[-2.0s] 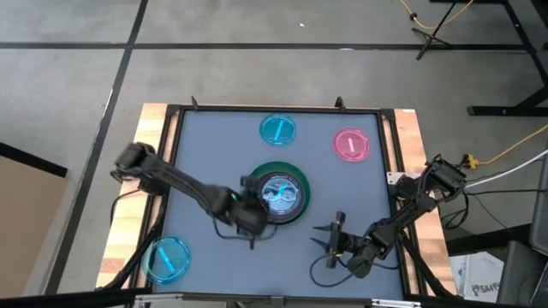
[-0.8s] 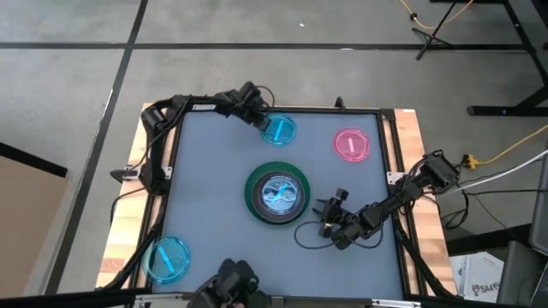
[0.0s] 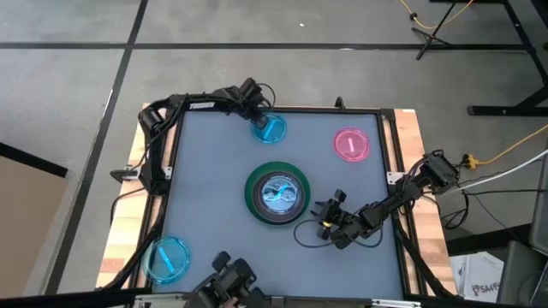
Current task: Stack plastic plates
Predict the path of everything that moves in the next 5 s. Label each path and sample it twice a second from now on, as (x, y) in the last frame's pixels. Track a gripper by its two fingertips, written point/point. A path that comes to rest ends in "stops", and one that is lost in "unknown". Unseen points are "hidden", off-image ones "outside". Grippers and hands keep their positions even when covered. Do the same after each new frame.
translucent blue plate: (269, 129) (269, 129) (270, 129) (269, 132) (270, 131) (273, 153) (277, 176) (280, 193) stops
robot's left gripper: (258, 115)/(261, 117) (254, 117)/(257, 119) (256, 121)/(259, 123) (259, 123)/(259, 123) (262, 114)/(262, 114) (271, 138)/(271, 138) (277, 166)/(277, 166) (278, 171)/(278, 171) (276, 166)/(277, 171) (276, 174)/(276, 180) (270, 195)/(270, 201)
robot's right gripper: (311, 211)/(315, 204) (310, 212)/(314, 205) (310, 212)/(314, 205) (310, 214)/(313, 206) (310, 224)/(313, 216) (312, 222)/(315, 213) (313, 220)/(316, 212) (313, 220)/(316, 211) (312, 221)/(316, 213) (312, 214)/(316, 206) (329, 176)/(333, 169)

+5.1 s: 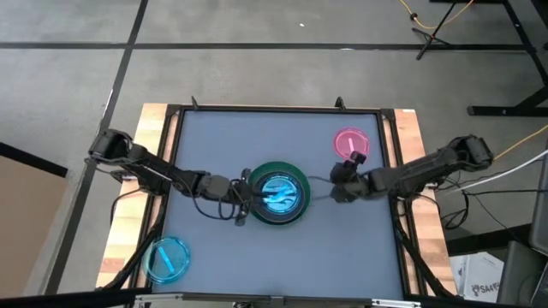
translucent pink plate: (351, 145) (351, 145) (351, 144) (351, 141) (347, 141) (322, 152) (303, 170) (290, 187) (285, 190) (279, 193) (278, 193)
robot's left gripper: (269, 198)/(269, 204) (269, 200)/(269, 206) (269, 200)/(269, 206) (270, 200)/(269, 206) (270, 200)/(269, 206) (270, 200)/(269, 206) (269, 200)/(269, 206) (264, 205)/(263, 211) stops
robot's right gripper: (332, 172)/(337, 164) (340, 162)/(344, 156) (342, 157)/(347, 151) (342, 155)/(346, 149) (344, 152)/(344, 151) (321, 167)/(321, 167) (309, 188)/(309, 188) (298, 209)/(298, 209) (288, 214)/(288, 213) (288, 209)/(288, 209) (287, 216)/(286, 207)

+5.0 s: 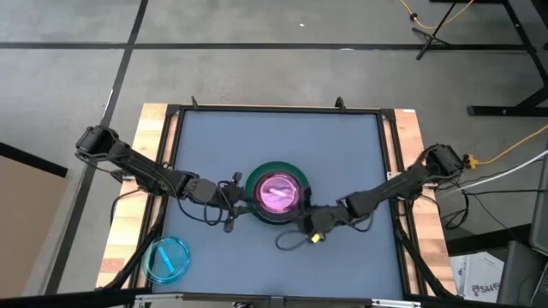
translucent blue plate: (166, 260) (166, 260) (166, 260) (166, 260) (166, 260) (166, 260) (167, 260) (169, 255) (175, 248) (198, 230) (225, 215)
robot's left gripper: (261, 204)/(260, 210) (249, 228)/(248, 234) (228, 260)/(227, 267) (204, 281)/(204, 287) (183, 278)/(184, 284) (178, 273)/(180, 282) (174, 273)/(176, 282) (175, 272)/(175, 273) (180, 267)/(180, 267) (192, 250)/(192, 250) (218, 232)/(218, 232)
robot's right gripper: (287, 216)/(286, 207) (290, 263)/(287, 252) (287, 289)/(284, 277) (285, 292)/(282, 280) (285, 286)/(283, 275) (286, 285)/(284, 274) (285, 283)/(283, 271) stops

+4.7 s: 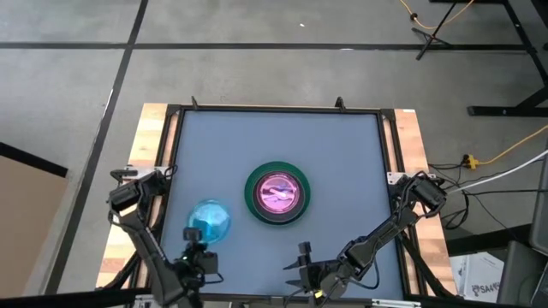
translucent blue plate: (209, 222) (239, 209) (270, 197) (279, 192) stops
robot's left gripper: (206, 243)/(206, 243) (233, 225)/(233, 225) (267, 217)/(267, 218) (272, 210)/(272, 211) (273, 208)/(272, 212) (264, 217)/(262, 222) (251, 205)/(250, 210) (243, 190)/(242, 195) (231, 171)/(231, 176) (223, 172)/(222, 176) (218, 168)/(218, 173)
robot's right gripper: (285, 281)/(284, 269) (289, 275)/(288, 264) (295, 269)/(294, 258) (299, 262)/(299, 251) (299, 263)/(299, 252) (300, 265)/(299, 254) (296, 230)/(296, 220) (308, 200)/(309, 195) (334, 188)/(334, 187) (342, 190)/(342, 190) (341, 187)/(341, 187)

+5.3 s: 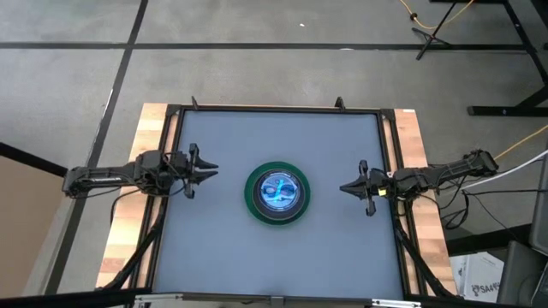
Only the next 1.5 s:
robot's right gripper: (340, 189)/(340, 189) (340, 189)/(340, 189) (346, 177)/(346, 177) (346, 165)/(346, 165)

